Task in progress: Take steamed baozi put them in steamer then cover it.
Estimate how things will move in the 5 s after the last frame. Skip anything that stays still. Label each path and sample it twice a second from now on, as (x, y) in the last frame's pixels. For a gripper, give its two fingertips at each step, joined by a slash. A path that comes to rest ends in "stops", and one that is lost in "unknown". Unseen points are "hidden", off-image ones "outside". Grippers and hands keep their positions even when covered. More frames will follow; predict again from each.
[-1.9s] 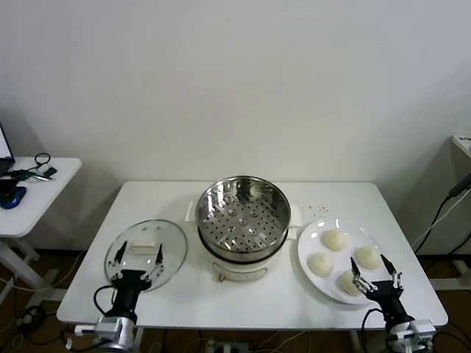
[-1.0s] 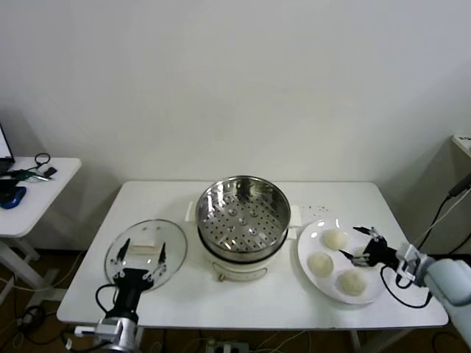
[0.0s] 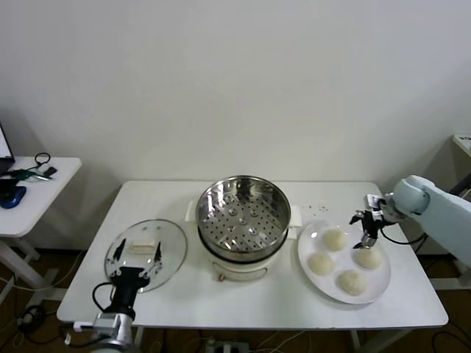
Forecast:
white baozi: (335, 239) (335, 239) (334, 237) (334, 235) (324, 208) (308, 183) (276, 188) (244, 193) (243, 199) stops
robot's right gripper: (349, 226)/(352, 250) (337, 228)/(341, 251) (336, 230)/(340, 250) (335, 226)/(340, 244) (321, 196)/(333, 214) (286, 172)/(306, 186) (246, 182)/(269, 188) (233, 194)/(256, 197) (233, 198)/(258, 201) (235, 195)/(260, 199) (259, 175)/(284, 188)

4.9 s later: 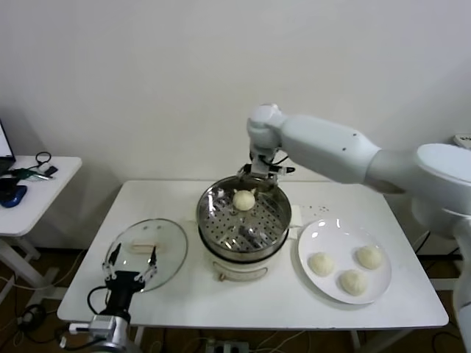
white baozi: (321, 264) (321, 264) (321, 264) (321, 264) (321, 263) (324, 257) (326, 252) (324, 203) (279, 191) (241, 194) (224, 214)
robot's right gripper: (252, 179)/(277, 189) (306, 182)/(322, 205) (335, 228)/(345, 254) (331, 249)/(339, 274) (321, 253)/(329, 278) (319, 255)/(326, 276) (326, 236)/(332, 257) (317, 188)/(322, 208) (274, 172)/(278, 192) (232, 192)/(238, 212) (222, 210)/(228, 230)

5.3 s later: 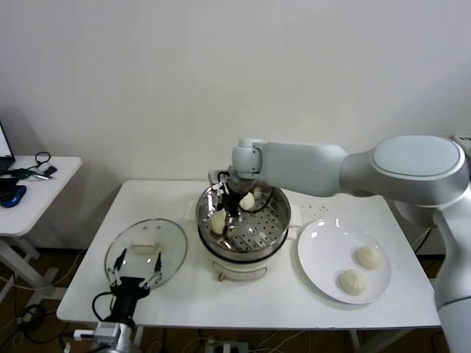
white baozi: (352, 282) (352, 282) (352, 282) (352, 282) (352, 282) (352, 282) (352, 281) (351, 279) (345, 255) (322, 214) (278, 206)
robot's right gripper: (221, 214)/(227, 234) (222, 208)/(228, 232) (261, 195)/(268, 220) (323, 219)/(333, 247) (357, 258)/(369, 287) (358, 268)/(369, 296) (349, 269)/(360, 296) (348, 270)/(358, 292) (338, 244)/(353, 264) (309, 202)/(332, 216) (260, 204)/(285, 209)

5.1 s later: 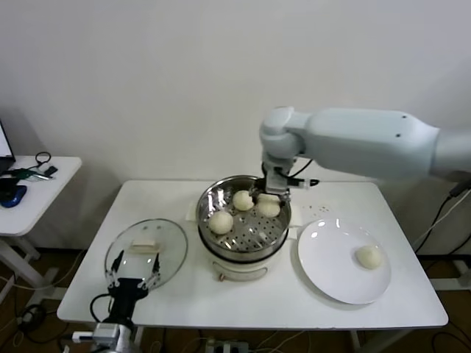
white baozi: (269, 206) (252, 228) (247, 238) stops
white baozi: (369, 257) (369, 257) (369, 257) (369, 257) (369, 257) (369, 257) (369, 257) (369, 257) (369, 256) (368, 255) (348, 222)
robot's right gripper: (253, 210)/(277, 212) (237, 236)/(261, 235) (238, 241)/(262, 239) (235, 235)/(264, 234) (254, 203)/(282, 213) (311, 189)/(325, 213) (357, 221)/(365, 247) (373, 242)/(380, 267) (368, 245)/(376, 270) (368, 247)/(375, 268) (354, 214)/(359, 234)

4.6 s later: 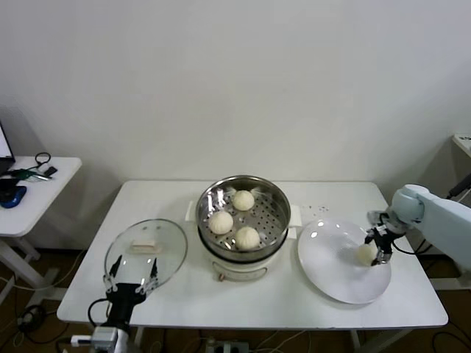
white baozi: (368, 254) (343, 214) (312, 191) (277, 193) (273, 201) (269, 210) (266, 216) stops
robot's left gripper: (120, 255)/(154, 258) (122, 253)/(156, 256) (128, 252)/(162, 256) (127, 249)/(161, 253) (126, 250)/(160, 253) (128, 250)/(161, 253) (129, 250)/(162, 253) (130, 249)/(163, 253) (126, 247)/(160, 251) (120, 242)/(155, 248) (116, 239)/(143, 254)
robot's right gripper: (368, 245)/(374, 265) (348, 204)/(353, 223) (305, 175)/(309, 195) (274, 189)/(278, 209) (266, 205)/(270, 224) (266, 205)/(272, 228) (271, 193)/(277, 216) (279, 175)/(282, 202) (287, 162)/(276, 187) (314, 162)/(293, 181) (351, 203)/(325, 212)

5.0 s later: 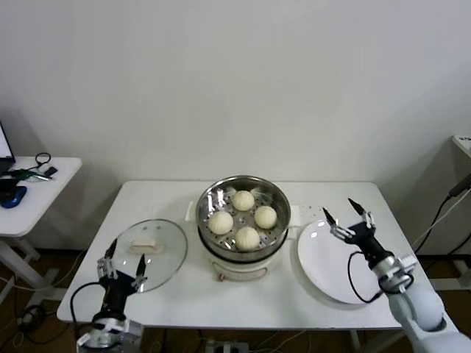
glass lid with white handle: (146, 255) (146, 255) (146, 255) (146, 255) (146, 255) (146, 254) (132, 248) (118, 241) (105, 234) (158, 220) (207, 209)
robot's left gripper: (116, 239)/(143, 254) (132, 238)/(144, 255) (141, 234)/(146, 251) (145, 226)/(148, 243) (144, 222)/(146, 238) (145, 228)/(146, 235) (143, 231)/(143, 232) (124, 224)/(124, 226) (102, 204)/(103, 205) (152, 181)/(153, 183) (206, 176)/(207, 178)
robot's right gripper: (351, 203)/(325, 212) (365, 231)/(338, 237) (366, 237)/(340, 244) (367, 237)/(340, 243) (362, 239)/(336, 245) (359, 241)/(333, 248) (360, 243)/(334, 250) (364, 241)/(338, 248) (364, 235)/(338, 244) (360, 228)/(335, 238) (363, 228)/(338, 238)

